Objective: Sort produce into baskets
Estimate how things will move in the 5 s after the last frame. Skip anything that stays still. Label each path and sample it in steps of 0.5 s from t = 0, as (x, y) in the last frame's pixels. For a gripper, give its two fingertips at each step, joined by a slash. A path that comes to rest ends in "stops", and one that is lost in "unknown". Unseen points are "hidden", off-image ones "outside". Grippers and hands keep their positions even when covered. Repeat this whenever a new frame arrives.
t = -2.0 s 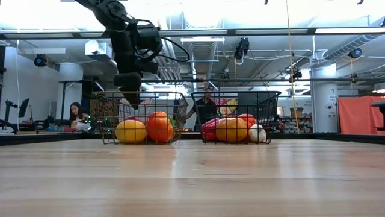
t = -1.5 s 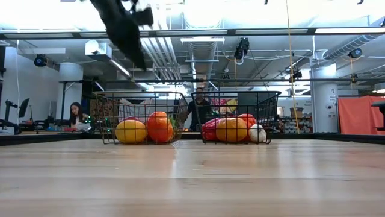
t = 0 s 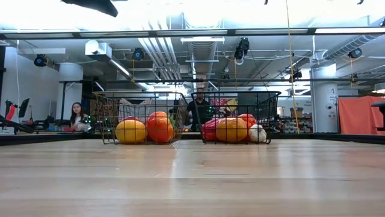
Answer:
green lime: hidden hidden hidden hidden hidden hidden (228, 2) (180, 6) (166, 42) (163, 68) (163, 97)
robot's left gripper: (117, 15)/outside (113, 3)/outside (113, 4)/outside (116, 2)/outside (116, 1)/outside outside outside outside outside outside outside
robot's right gripper: outside outside outside outside outside outside (290, 8)/(271, 32) outside/(168, 10) (160, 45)/(169, 51) (154, 67)/(162, 72) (154, 69)/(165, 76)

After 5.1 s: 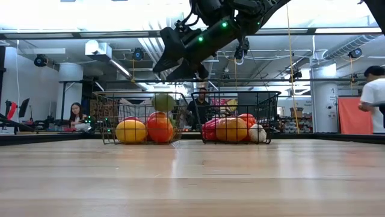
reddish sweet potato: hidden hidden hidden hidden hidden hidden (12, 15) (59, 8) (105, 1) (143, 0) hidden
robot's right gripper: (154, 71)/(166, 78) (154, 74)/(166, 81) (150, 58)/(161, 69) (148, 51)/(158, 64) (150, 54)/(160, 67) (165, 47)/(170, 61) (176, 9)/(176, 30) outside outside outside outside

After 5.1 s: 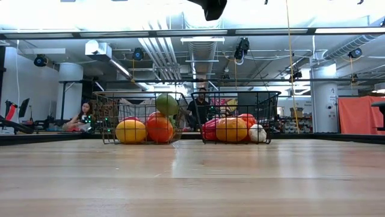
reddish sweet potato: hidden hidden hidden (193, 32) (222, 74) (228, 103) (231, 116) stops
robot's left gripper: outside outside outside outside outside outside outside outside (132, 2)/outside (103, 18)/(97, 1) (102, 32)/(95, 18)
robot's right gripper: outside outside outside (199, 38)/(204, 40) (226, 82)/(232, 83) (228, 89)/(234, 91) (213, 77)/(221, 80) (197, 47)/(201, 53) (199, 30)/(200, 36) (241, 22)/(240, 26) (282, 22)/(280, 26)

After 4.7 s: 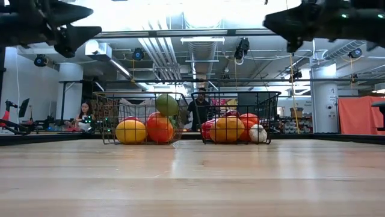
robot's left gripper: (101, 26)/(94, 11) (102, 34)/(95, 20) (103, 39)/(96, 25) (103, 41)/(96, 27) (104, 46)/(97, 32) (104, 47)/(97, 34) (104, 49)/(98, 36) (105, 51)/(98, 39) (105, 53)/(99, 41) stops
robot's right gripper: (261, 19)/(259, 23) (289, 18)/(287, 21) (298, 5)/(296, 8) (304, 21)/(302, 23) (294, 49)/(292, 52) (292, 58)/(290, 62) stops

